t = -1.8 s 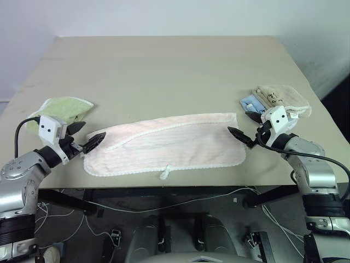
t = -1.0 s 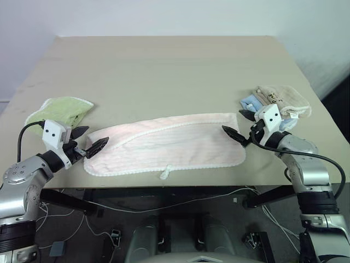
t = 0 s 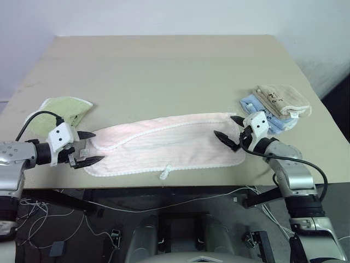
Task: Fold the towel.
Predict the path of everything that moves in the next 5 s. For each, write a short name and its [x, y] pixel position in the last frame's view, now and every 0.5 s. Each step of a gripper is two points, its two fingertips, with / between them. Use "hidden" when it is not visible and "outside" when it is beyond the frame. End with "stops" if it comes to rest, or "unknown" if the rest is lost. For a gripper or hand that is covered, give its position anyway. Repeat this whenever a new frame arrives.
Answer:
pink towel: [166, 145] [166, 145] [166, 145] [166, 145] [166, 145] [166, 144] [166, 144] [169, 114] [165, 110] [166, 121] [167, 129]
left gripper: [96, 135]/[104, 157] [101, 129]/[108, 151] [102, 133]/[102, 146] [102, 134]/[103, 142] [102, 135]/[104, 138] [103, 135]/[105, 138] [103, 133]/[106, 135] [98, 71]/[101, 73] [87, 95]/[89, 98] [83, 129]/[85, 132] [90, 137]/[92, 139]
right gripper: [230, 117]/[214, 130] [234, 119]/[217, 132] [234, 117]/[217, 130] [233, 109]/[220, 127] [232, 101]/[224, 123] [231, 105]/[227, 118] [227, 112]/[228, 115] [237, 72]/[237, 75] [249, 98]/[248, 100] [256, 123]/[257, 126] [248, 117]/[249, 120]

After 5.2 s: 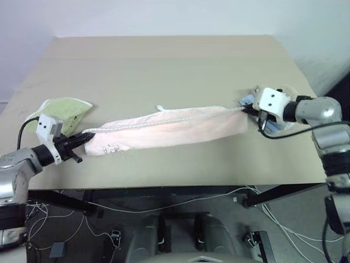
pink towel: [166, 129] [167, 127] [167, 126] [167, 126] [167, 126] [167, 126] [167, 126] [169, 125] [186, 124] [178, 124] [173, 124]
left gripper: [94, 131]/[96, 134] [95, 126]/[102, 130] [88, 122]/[104, 128] [81, 119]/[101, 130] [115, 129]/[128, 147] [132, 135]/[142, 156] [133, 140]/[143, 159] [134, 140]/[144, 160] [135, 141]/[145, 161] [137, 140]/[148, 160] [138, 141]/[149, 161]
right gripper: [242, 107]/[241, 110] [234, 101]/[231, 109] [234, 94]/[226, 110] [241, 97]/[229, 114] [219, 123]/[222, 128] [220, 117]/[225, 128] [225, 114]/[227, 122] [229, 115]/[230, 118] [248, 115]/[249, 117] [214, 111]/[214, 113] [207, 114]/[204, 123]

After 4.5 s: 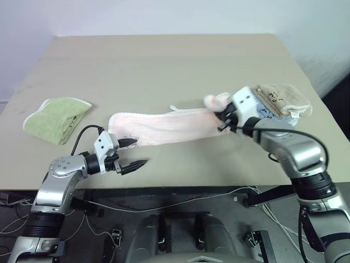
pink towel: [178, 124] [173, 124] [169, 125] [166, 125] [166, 126] [164, 126] [164, 127] [165, 127] [165, 127] [163, 126] [127, 117]
left gripper: [137, 140]/[148, 160] [138, 141]/[149, 161] [140, 142]/[150, 162] [140, 144]/[151, 162] [141, 142]/[152, 161] [137, 144]/[149, 161] [124, 136]/[141, 144] [124, 144]/[127, 138] [118, 136]/[120, 127] [113, 136]/[114, 134] [71, 106]/[73, 104]
right gripper: [214, 111]/[214, 113] [207, 114]/[204, 123] [200, 117]/[193, 132] [199, 112]/[188, 131] [195, 110]/[195, 112] [180, 115]/[180, 117] [179, 108]/[179, 110] [182, 100]/[182, 102] [188, 95]/[188, 97] [190, 100]/[190, 101] [191, 100]/[191, 102]

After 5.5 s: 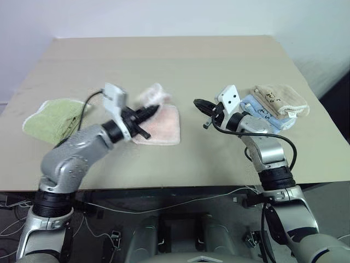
pink towel: [153, 119] [155, 124] [155, 124] [155, 124] [155, 124] [156, 125] [156, 125] [159, 125] [165, 126] [167, 126] [108, 63]
left gripper: [157, 106]/[159, 106] [172, 131]/[174, 132] [153, 107]/[168, 117] [144, 109]/[148, 111] [139, 110]/[141, 110] [125, 108]/[127, 107] [125, 114]/[128, 113] [142, 124]/[146, 122] [151, 130]/[155, 126] [153, 135]/[155, 133] [92, 61]/[94, 59]
right gripper: [194, 100]/[194, 102] [197, 101]/[197, 102] [197, 100]/[197, 101] [167, 99]/[167, 101] [164, 108]/[164, 109] [168, 106]/[168, 108] [175, 107]/[175, 108] [179, 111]/[179, 112] [183, 116]/[183, 117] [183, 116]/[183, 118] [185, 111]/[185, 112]

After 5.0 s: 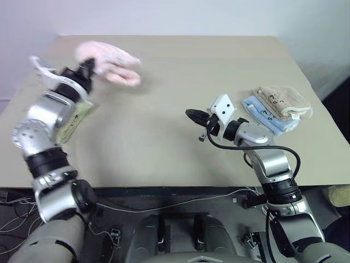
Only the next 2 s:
pink towel: [108, 63] [48, 104] [45, 107] [44, 106] [42, 108]
left gripper: [92, 61]/[94, 59] [46, 118]/[48, 116] [54, 125]/[57, 117] [99, 121]/[105, 120] [127, 108]/[147, 118]
right gripper: [185, 111]/[185, 112] [188, 111]/[188, 113] [183, 112]/[183, 114] [186, 111]/[186, 113] [203, 107]/[201, 108]

